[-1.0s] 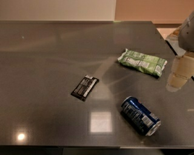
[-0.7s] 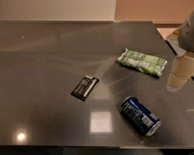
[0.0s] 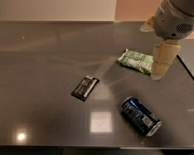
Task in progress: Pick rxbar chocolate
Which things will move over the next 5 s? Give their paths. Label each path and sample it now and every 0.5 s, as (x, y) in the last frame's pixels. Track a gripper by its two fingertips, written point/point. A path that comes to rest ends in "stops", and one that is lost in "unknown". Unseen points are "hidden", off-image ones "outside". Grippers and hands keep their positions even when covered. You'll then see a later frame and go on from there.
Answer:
black chocolate rxbar: (85, 88) (85, 88) (85, 88) (85, 88) (85, 88) (85, 88) (85, 88) (85, 88) (85, 88) (87, 89) (91, 83)
robot gripper: (141, 30)/(155, 78) (119, 29)/(139, 74) (102, 39)/(125, 78) (89, 49)/(115, 84) (79, 58)/(110, 89) (73, 66)/(108, 91) (69, 74)/(108, 92) (73, 78)/(108, 92) (77, 81)/(102, 94) (82, 83)/(98, 91) (87, 77)/(99, 84)

